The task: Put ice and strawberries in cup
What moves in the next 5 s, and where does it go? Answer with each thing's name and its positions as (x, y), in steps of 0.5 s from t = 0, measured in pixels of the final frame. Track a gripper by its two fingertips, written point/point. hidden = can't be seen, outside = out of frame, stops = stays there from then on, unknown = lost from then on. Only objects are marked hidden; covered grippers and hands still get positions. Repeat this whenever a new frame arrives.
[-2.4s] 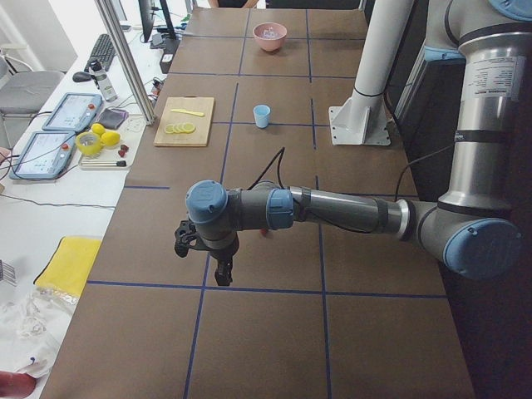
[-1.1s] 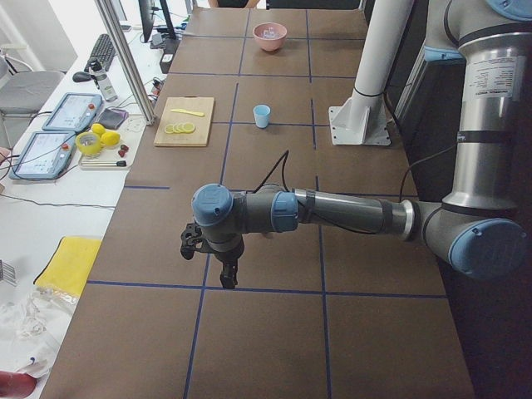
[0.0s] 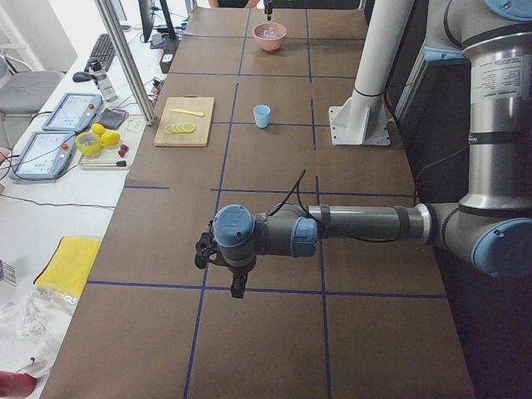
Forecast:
clear ice cube: (272, 33) (272, 33) (272, 33) (272, 33) (272, 33) (272, 33) (273, 27) (276, 18) (270, 40) (264, 63) (261, 84)
right gripper: (269, 21)/(269, 17) (271, 24)/(271, 21) (272, 28)/(272, 24) (273, 31)/(273, 28) (273, 32)/(273, 29) (273, 32)/(273, 30) (274, 27)/(274, 24) (276, 19)/(276, 16) (270, 42)/(270, 38) (264, 65)/(264, 62) (261, 85)/(261, 82)

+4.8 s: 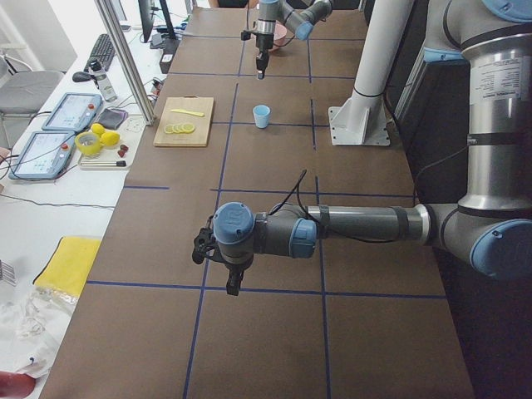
clear ice cube: (260, 76) (263, 93) (264, 105) hidden hidden hidden hidden hidden hidden hidden hidden
right gripper: (260, 78)/(260, 75) (263, 95)/(263, 92) (264, 107)/(264, 103) (262, 104)/(262, 99) (263, 80)/(263, 76) (264, 57)/(264, 53) (266, 40)/(266, 37) (272, 33)/(272, 30) (273, 33)/(273, 29) (273, 36)/(273, 32) (273, 37)/(273, 34)

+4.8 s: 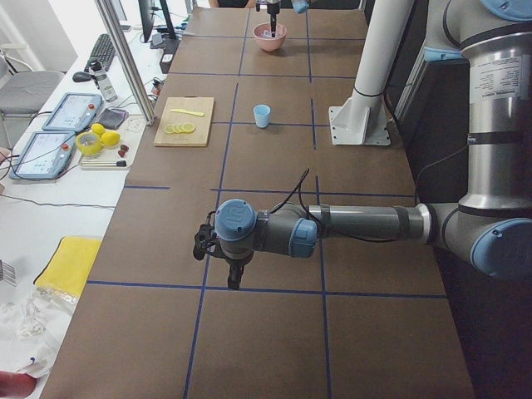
clear ice cube: (273, 36) (273, 36) (273, 36) (271, 31) (268, 34) (263, 53) (263, 81) hidden hidden hidden hidden
right gripper: (274, 37)/(274, 34) (273, 37)/(273, 34) (273, 37)/(273, 35) (271, 33)/(271, 30) (268, 35)/(268, 32) (263, 55)/(263, 51) (263, 82)/(263, 79) (263, 100)/(264, 96) (261, 104)/(262, 100) (258, 90)/(259, 86) (256, 71)/(257, 67)

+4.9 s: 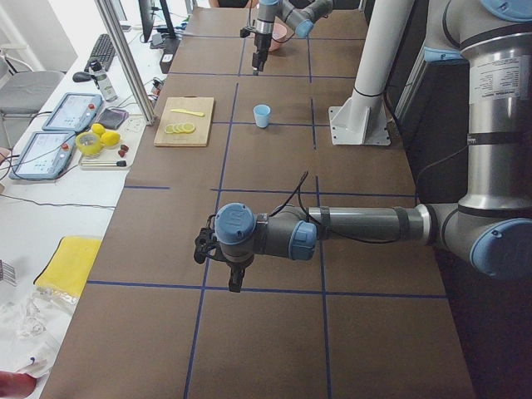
right gripper: (255, 75)/(256, 71) (260, 46)/(260, 43) (263, 33)/(263, 30) stops

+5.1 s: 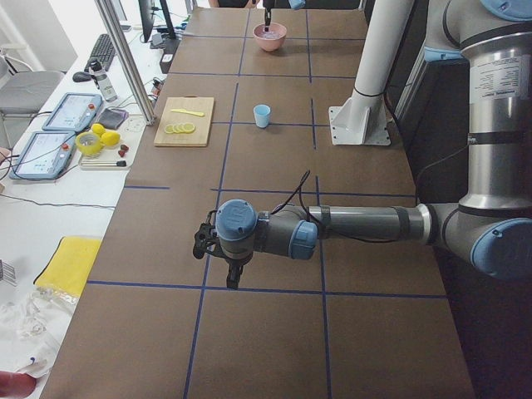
clear ice cube: (267, 30) (260, 31) (258, 41) (263, 72) (265, 89) (265, 96) (265, 103) hidden hidden hidden hidden
left gripper: (232, 288)/(234, 283) (233, 290)/(235, 285) (234, 291)/(235, 286) (234, 292)/(236, 287) (235, 292)/(236, 287) (235, 292)/(237, 287) (235, 293)/(237, 288) (236, 286)/(238, 280) (237, 277)/(238, 272) (244, 256)/(246, 249) (251, 246)/(253, 238)
right gripper: (267, 32)/(267, 28) (260, 33)/(260, 29) (258, 43)/(258, 40) (263, 74)/(263, 71) (265, 90)/(265, 87) (265, 98)/(265, 94) (265, 105)/(265, 101) (264, 100)/(265, 96) (263, 93)/(264, 89) (264, 66)/(265, 63) (265, 52)/(266, 49)

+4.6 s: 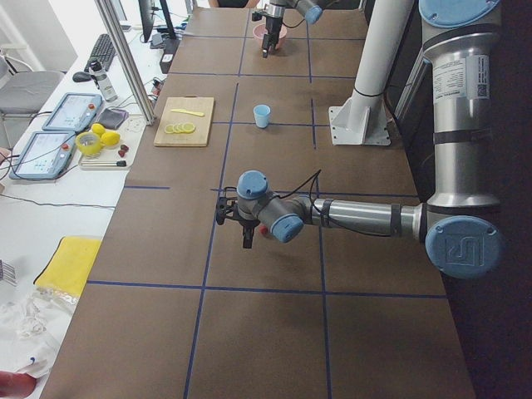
red strawberry: (264, 230) (264, 230) (264, 230) (264, 230) (264, 224) (267, 183) (269, 141) (272, 99) (268, 101) (264, 105) hidden
left gripper: (247, 249)/(249, 241) (253, 245)/(254, 237) (258, 242)/(260, 233) (263, 238)/(264, 230) (264, 229)/(265, 224) (266, 186)/(267, 182) (268, 144)/(270, 140) (271, 102)/(273, 98) (267, 104)/(269, 100) (264, 107)/(265, 104) (261, 112)/(263, 108)
right gripper: (264, 57)/(265, 54) (265, 50)/(266, 47) (266, 43)/(266, 40) (266, 37)/(267, 34) (266, 37)/(267, 34) (266, 34)/(266, 30) (265, 30)/(266, 27) (265, 27)/(265, 23) (265, 27)/(265, 23) (265, 27)/(265, 23) (265, 22)/(265, 19)

